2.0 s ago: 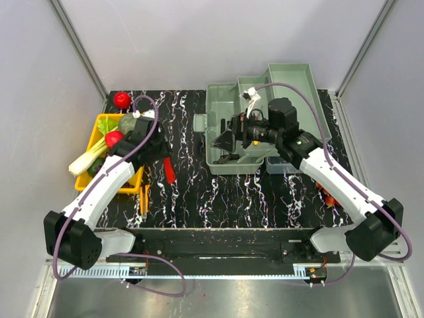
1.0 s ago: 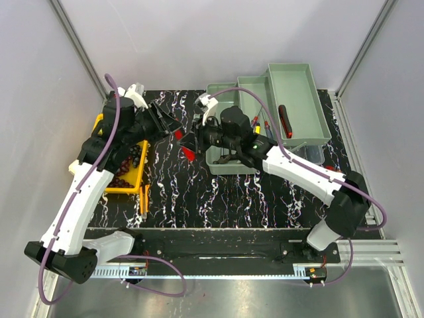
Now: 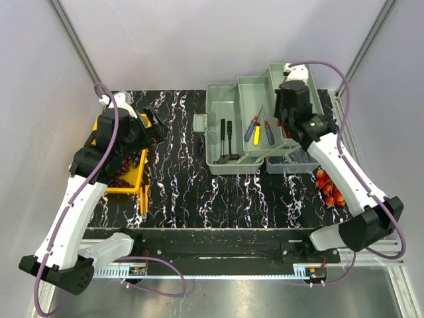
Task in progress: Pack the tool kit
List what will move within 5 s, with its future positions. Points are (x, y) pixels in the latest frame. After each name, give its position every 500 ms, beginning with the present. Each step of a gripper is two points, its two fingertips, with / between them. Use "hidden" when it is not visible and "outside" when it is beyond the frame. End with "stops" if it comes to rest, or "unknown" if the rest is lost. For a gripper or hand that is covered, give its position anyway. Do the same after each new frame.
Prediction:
red utility knife: (283, 99) (299, 111) (297, 119) (297, 117) (297, 116) (297, 116) (297, 116) (297, 116) (297, 116) hidden hidden
orange utility knife: (144, 201) (144, 201) (144, 201) (144, 201) (144, 201) (144, 201) (144, 201) (145, 201) (153, 200) (160, 190) (166, 171)
robot's left gripper: (144, 137)/(167, 128) (146, 138)/(169, 129) (147, 141)/(170, 133) (145, 151)/(169, 143) (140, 186)/(163, 182) (136, 201)/(157, 194) (139, 198)/(159, 188) (138, 201)/(158, 190) (148, 197)/(160, 190) (154, 193)/(160, 191) (162, 168)/(169, 166)
robot's right gripper: (281, 104)/(284, 104) (305, 109)/(308, 110) (297, 114)/(302, 115) (294, 112)/(312, 113) (296, 100)/(316, 104) (293, 106)/(313, 110) (294, 105)/(315, 109) (297, 104)/(320, 108) (299, 104)/(322, 108) (284, 106)/(305, 110) (233, 133)/(249, 128)

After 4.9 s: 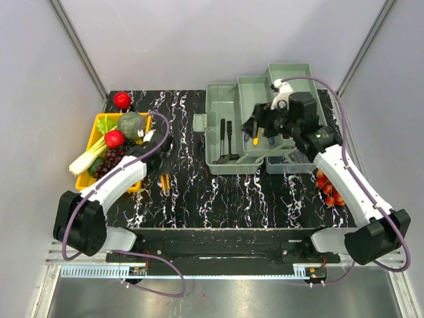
orange utility knife: (164, 177) (181, 132) (185, 126) (187, 125) (218, 113) (299, 86) hidden hidden (313, 118) stops
robot's left gripper: (160, 173)/(166, 171) (175, 128)/(180, 125) (180, 123)/(185, 119) (180, 123)/(187, 118) (158, 120)/(177, 110) (163, 123)/(182, 116) (166, 124)/(185, 118) (166, 134)/(185, 127) (169, 140)/(188, 133) (173, 147)/(192, 140) (182, 153)/(200, 145)
robot's right gripper: (241, 128)/(258, 125) (199, 141)/(212, 135) (185, 135)/(198, 129) (186, 136)/(187, 136) (219, 122)/(221, 121) (301, 100)/(304, 101) (313, 117)/(316, 117) (308, 118)/(321, 119) (332, 98)/(350, 105) (327, 118)/(339, 129) (320, 129)/(326, 134)

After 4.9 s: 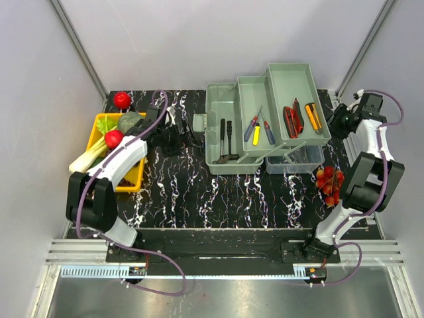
red utility knife: (298, 115) (298, 115) (298, 115) (298, 115) (295, 116) (287, 113) (280, 112) (274, 111) (268, 111) (262, 112) (256, 111)
orange utility knife: (313, 118) (313, 118) (313, 118) (313, 118) (311, 120) (303, 117) (296, 116) (290, 115) (286, 115) hidden (267, 110)
green toolbox with clear lid: (265, 123) (265, 123) (265, 123) (265, 123) (264, 123) (263, 121) (262, 120) (261, 118) (260, 117) (260, 115) (256, 109)
red and black cutter: (290, 123) (290, 123) (290, 123) (290, 123) (287, 122) (279, 119) (272, 118) (265, 117) (259, 117) (254, 117) (250, 114)
robot's left gripper: (182, 153)/(199, 145) (186, 145)/(202, 137) (192, 142)/(204, 136) (196, 143)/(206, 138) (186, 149)/(196, 143) (195, 156)/(205, 151) (197, 157)/(207, 153) (198, 158)/(208, 154) (198, 159)/(208, 155) (198, 158)/(208, 154) (202, 157)/(211, 152)
robot's right gripper: (320, 127)/(327, 133) (317, 137)/(321, 140) (314, 136)/(318, 139) (316, 138)/(316, 138) (317, 137)/(317, 137) (319, 129)/(320, 129) (321, 118)/(321, 118) (318, 110)/(318, 110) (313, 105)/(314, 104) (303, 98)/(303, 98) (283, 86)/(283, 86)

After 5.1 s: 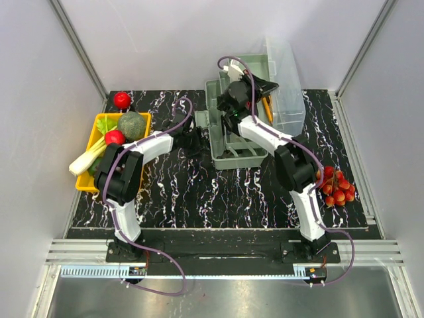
red utility knife: (255, 111) (254, 111) (253, 112) (249, 116) (246, 119) (244, 121) (244, 121) hidden hidden (244, 121) (244, 121)
orange utility knife: (267, 110) (265, 110) (263, 111) (260, 114) (256, 117) (253, 120) (252, 121) hidden hidden (253, 121) (253, 121)
green toolbox with clear lid: (256, 109) (254, 108) (250, 109) (248, 109) (245, 110) (238, 115) stops
red and black cutter: (250, 114) (248, 114) (245, 116) (238, 120) (233, 123) (230, 124) hidden hidden hidden (229, 125) (230, 125)
robot's left gripper: (203, 156)/(212, 152) (203, 156)/(212, 152) (203, 156)/(212, 152) (202, 155)/(211, 150) (197, 158)/(206, 152) (184, 152)/(193, 146) (178, 152)/(187, 145) (174, 151)/(183, 144) (173, 152)/(186, 143) (173, 143)/(189, 134) (180, 114)/(194, 107)
robot's right gripper: (278, 85)/(278, 85) (272, 85)/(272, 85) (255, 92)/(258, 89) (245, 97)/(249, 94) (232, 104)/(238, 99) (221, 107)/(227, 101) (220, 95)/(231, 91) (241, 68)/(263, 63) (209, 104)/(225, 92) (230, 108)/(248, 103) (252, 92)/(267, 94)

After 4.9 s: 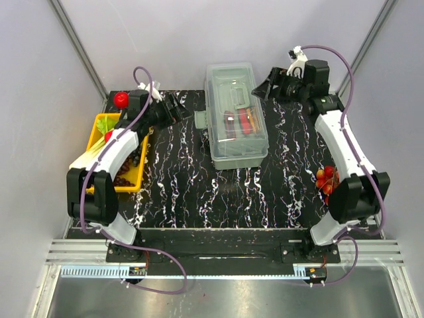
red utility knife: (244, 121) (245, 121) (245, 123) (241, 129) (239, 135) (239, 135) (240, 136) stops
orange utility knife: (252, 121) (254, 121) (254, 123) (250, 131) (249, 136) stops
green toolbox with clear lid: (236, 117) (237, 117) (236, 118) (233, 122) (232, 127) (232, 127) (232, 128) stops
red and black cutter: (229, 125) (231, 125) (230, 126) (226, 131) (224, 137) (224, 137) (225, 139) (227, 142) stops
robot's left gripper: (176, 121)/(191, 114) (206, 111)/(216, 105) (212, 117)/(222, 114) (207, 128)/(218, 127) (206, 136)/(217, 136) (207, 135)/(218, 137) (208, 138)/(218, 142) (202, 145)/(218, 149) (166, 144)/(178, 136) (174, 153)/(182, 144) (191, 149)/(197, 140)
robot's right gripper: (252, 92)/(267, 94) (249, 102)/(262, 105) (250, 104)/(262, 106) (246, 118)/(260, 121) (245, 123)/(258, 125) (245, 123)/(258, 125) (243, 123)/(258, 123) (244, 115)/(262, 115) (249, 113)/(268, 113) stops

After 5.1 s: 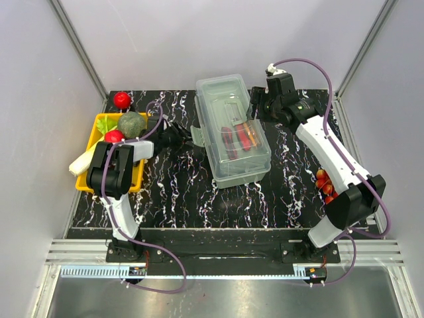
robot's left gripper: (193, 147)/(198, 138) (195, 146)/(199, 136) (201, 138)/(200, 128) (203, 138)/(201, 129) (200, 143)/(200, 134) (198, 150)/(203, 141) (188, 143)/(196, 135) (191, 150)/(199, 144) (197, 146)/(204, 141) (201, 146)/(207, 141) (180, 139)/(194, 129)
robot's right gripper: (248, 114)/(266, 116) (247, 114)/(265, 116) (247, 115)/(264, 117) (247, 115)/(264, 117) (247, 115)/(264, 117) (247, 115)/(264, 117) (247, 116)/(264, 119) (246, 122)/(262, 124) (248, 124)/(263, 126) (248, 125)/(263, 127) (247, 121)/(268, 124)

